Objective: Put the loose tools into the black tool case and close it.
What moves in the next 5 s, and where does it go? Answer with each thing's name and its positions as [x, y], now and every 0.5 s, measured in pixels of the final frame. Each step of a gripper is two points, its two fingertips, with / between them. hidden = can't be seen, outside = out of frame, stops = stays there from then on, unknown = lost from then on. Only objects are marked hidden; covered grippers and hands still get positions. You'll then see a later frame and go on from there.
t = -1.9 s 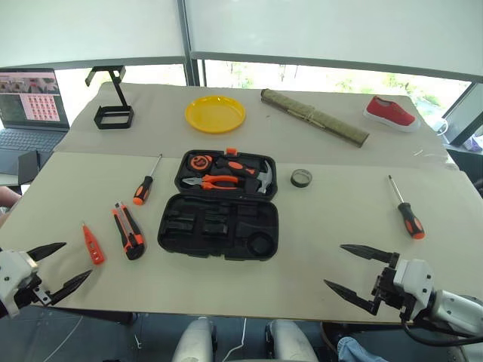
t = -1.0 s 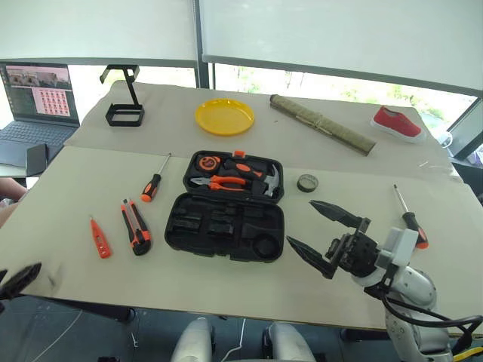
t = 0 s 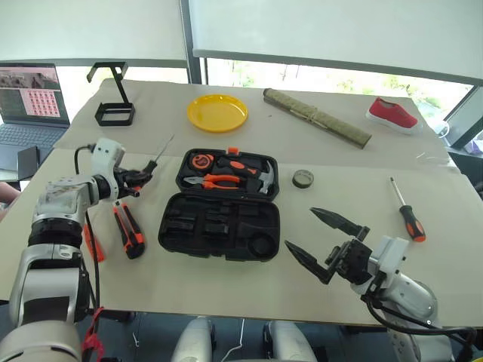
small orange-black screwdriver: [149, 170] [208, 187] [209, 204] [209, 203] [211, 202] [210, 202] [214, 207] [209, 207] [215, 206] [211, 207] [206, 207]
orange voltage tester pen: [94, 244] [99, 241] [96, 241] [97, 241] [98, 240] [98, 241] [103, 241] [96, 247] [102, 241] [96, 244] [91, 247]
orange-black utility knife: [129, 231] [134, 228] [132, 229] [133, 229] [134, 228] [134, 228] [139, 230] [131, 234] [137, 229] [132, 232] [127, 234]
left gripper: [149, 173]/[152, 177] [193, 182]/[193, 195] [198, 198]/[196, 208] [198, 197]/[196, 208] [217, 198]/[217, 202] [214, 197]/[213, 201] [221, 202]/[220, 207] [138, 183]/[156, 201] [20, 274]/[61, 271] [89, 252]/[115, 267] [159, 230]/[170, 263]
right gripper: [309, 209]/[285, 241] [364, 201]/[335, 231] [342, 214]/[318, 244] [334, 222]/[311, 252] [328, 224]/[306, 253] [328, 223]/[304, 252] [323, 221]/[300, 248] [323, 217]/[303, 250] [303, 226]/[289, 266] [374, 233]/[347, 258] [445, 240]/[405, 249]

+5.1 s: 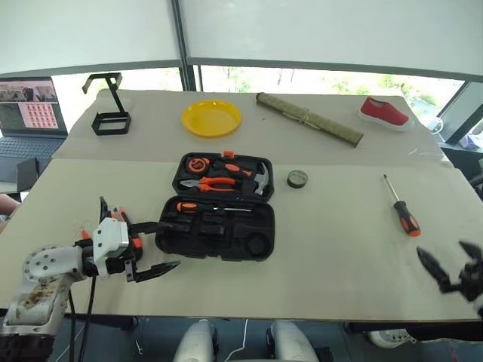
large orange-black screwdriver: [404, 212] [402, 206] [400, 199] [328, 189] [237, 213] [239, 216] [238, 216] stops
orange voltage tester pen: [90, 248] [88, 249] [86, 251] [82, 255] [86, 248] stops
left gripper: [173, 225]/[180, 262] [177, 218]/[187, 253] [175, 214]/[187, 247] [156, 213]/[174, 243] [148, 225]/[168, 252] [153, 227]/[173, 254] [152, 225]/[173, 252] [147, 225]/[169, 251] [142, 226]/[165, 249] [63, 240]/[103, 247] [29, 297]/[73, 286]
right gripper: [459, 241]/[417, 247] [444, 214]/[414, 221] [418, 203]/[402, 210] [337, 189]/[330, 200] [243, 210]/[241, 219] [243, 211]/[241, 222] [232, 192]/[228, 215] [222, 199]/[221, 215] [213, 207]/[213, 215] [259, 195]/[251, 223] [299, 216]/[288, 253]

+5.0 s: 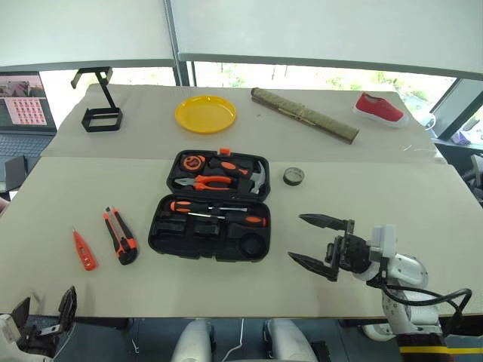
orange voltage tester pen: [84, 251] [85, 249] [107, 230] [128, 212] [174, 205] [185, 213] [191, 219] stops
left gripper: [29, 297]/[73, 286] [54, 246]/[97, 242] [89, 225]/[119, 226] [125, 205]/[141, 209] [173, 201]/[177, 211] [183, 208]/[184, 219] [189, 213]/[186, 225] [189, 211]/[187, 233] [194, 204]/[192, 230] [197, 205]/[193, 217] [194, 215]/[190, 223]
right gripper: [299, 216]/[288, 253] [287, 202]/[278, 242] [289, 202]/[278, 242] [291, 203]/[279, 242] [296, 207]/[285, 246] [299, 213]/[287, 251] [301, 220]/[288, 256] stops

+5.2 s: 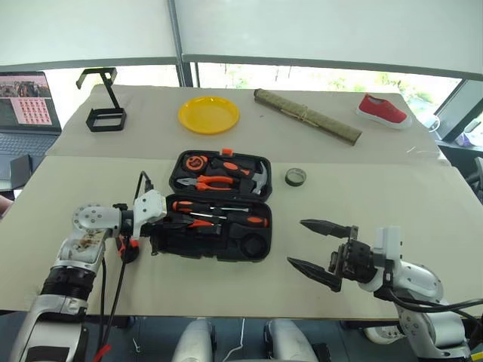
orange-black utility knife: [123, 235] [122, 236] [126, 235] [124, 236] [125, 235] [114, 218] [137, 216] [194, 238] [197, 240] [199, 243] [201, 245]
left gripper: [193, 219]/[189, 225] [158, 209]/[168, 218] [61, 261]/[98, 258] [67, 243]/[111, 240] [102, 229]/[136, 229] [103, 217]/[128, 216] [128, 213]/[143, 221] [187, 228]/[188, 251] [191, 232]/[189, 250] [197, 236]/[195, 248] [202, 241]/[201, 246]
right gripper: [300, 221]/[287, 258] [302, 218]/[289, 254] [299, 223]/[289, 264] [295, 220]/[287, 261] [292, 215]/[285, 256] [293, 215]/[284, 255] [301, 221]/[291, 261] [312, 229]/[301, 271] [312, 233]/[301, 274] [309, 234]/[297, 275] [305, 235]/[294, 275]

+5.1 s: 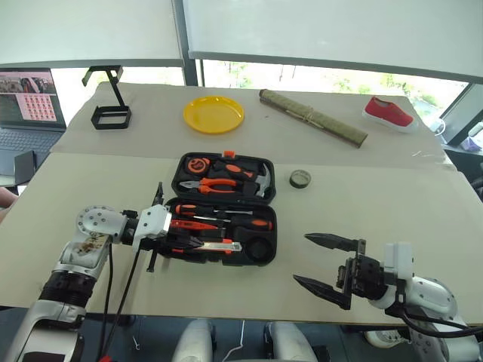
roll of black tape: [300, 179] [301, 179] [300, 180] [300, 181] [301, 182] [302, 182] [300, 181] [299, 179] [298, 177] [295, 177] [279, 180]
left gripper: [203, 242]/[202, 245] [210, 240]/[209, 243] [213, 241]/[212, 245] [216, 244]/[214, 248] [217, 242]/[216, 246] [218, 241]/[217, 245] [214, 228]/[212, 241] [193, 211]/[198, 230] [172, 193]/[184, 219] [172, 196]/[182, 225] [169, 223]/[173, 261]
right gripper: [304, 235]/[293, 275] [304, 237]/[292, 277] [302, 236]/[291, 277] [302, 236]/[291, 276] [302, 234]/[291, 273] [301, 234]/[290, 272] [302, 225]/[292, 261] [300, 200]/[291, 230] [298, 176]/[291, 199] [290, 175]/[285, 189] [275, 183]/[271, 192]

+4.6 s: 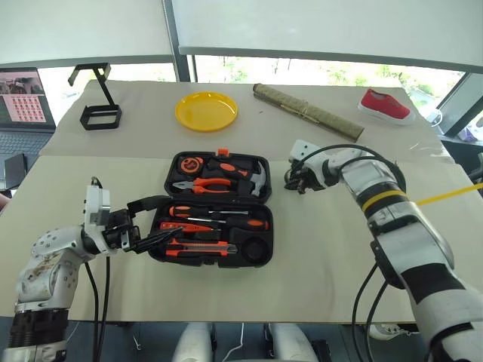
small orange-black screwdriver: [199, 211] [195, 212] [199, 210] [202, 210] [203, 210] [200, 210] [217, 219] [234, 229] stops
large orange-black screwdriver: [236, 223] [232, 223] [235, 221] [239, 221] [239, 221] [237, 221] [255, 231] [273, 242] stops
orange voltage tester pen: [186, 227] [183, 228] [186, 225] [189, 225] [190, 224] [186, 225] [203, 236] [220, 246] stops
orange-black utility knife: [196, 248] [193, 250] [196, 246] [200, 245] [201, 244] [198, 245] [216, 257] [233, 269] stops
roll of black tape: [294, 177] [275, 181] [253, 244] [259, 243] [258, 247] [255, 247] [276, 259] [296, 271] [297, 272] [296, 271] [294, 270]
black tool case: [214, 209] [210, 210] [214, 208] [217, 208] [218, 208] [214, 207] [233, 217] [251, 227] stops
left gripper: [173, 198]/[183, 228] [168, 229]/[171, 269] [165, 245]/[164, 286] [164, 239]/[167, 279] [139, 195]/[158, 218] [167, 193]/[168, 196] [184, 204]/[184, 207] [200, 214]/[201, 219] [196, 210]/[199, 215] [199, 204]/[201, 209] [202, 198]/[202, 203]
right gripper: [289, 175]/[285, 186] [272, 186]/[267, 194] [251, 249]/[244, 260] [258, 246]/[254, 257] [263, 219]/[260, 239] [267, 202]/[269, 206] [286, 213]/[287, 216] [304, 223]/[306, 227] [315, 215]/[311, 221] [305, 208]/[302, 214] [295, 201]/[293, 207]

